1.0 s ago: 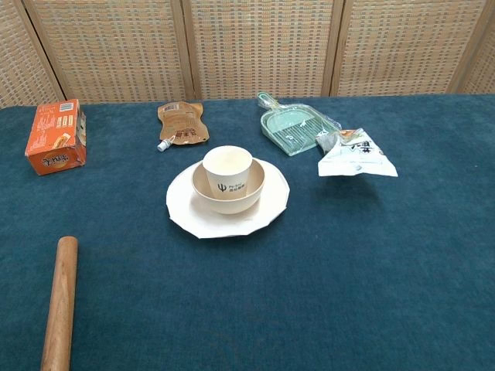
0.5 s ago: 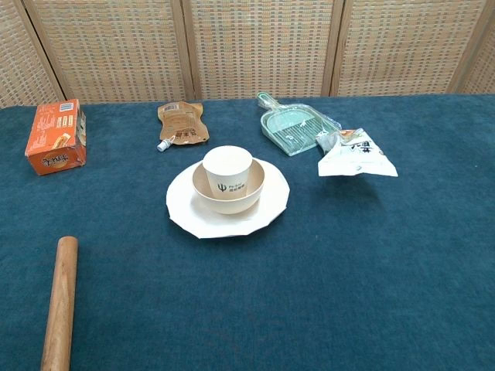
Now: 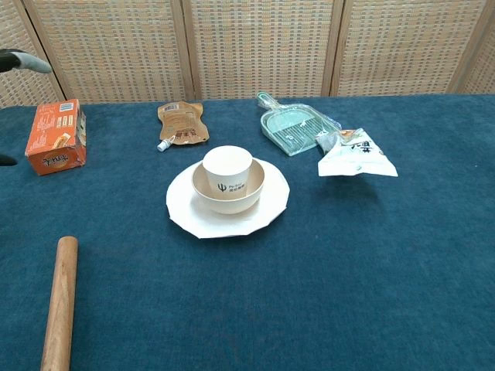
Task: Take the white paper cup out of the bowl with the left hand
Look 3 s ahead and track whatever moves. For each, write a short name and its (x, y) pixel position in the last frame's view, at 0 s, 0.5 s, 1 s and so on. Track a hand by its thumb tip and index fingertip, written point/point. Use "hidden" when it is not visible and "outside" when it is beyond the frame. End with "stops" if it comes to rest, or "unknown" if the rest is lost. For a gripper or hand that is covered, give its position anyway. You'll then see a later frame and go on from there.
white paper cup: (228, 177) (228, 177) (230, 176) (217, 141) (128, 140) (107, 181) (105, 180)
left robot hand: (16, 162)/(51, 70) (152, 166)/(191, 112) (219, 185)/(243, 150) (207, 145)/(227, 115) (118, 146)/(139, 115) (88, 187)/(115, 146) (56, 176)/(94, 102)

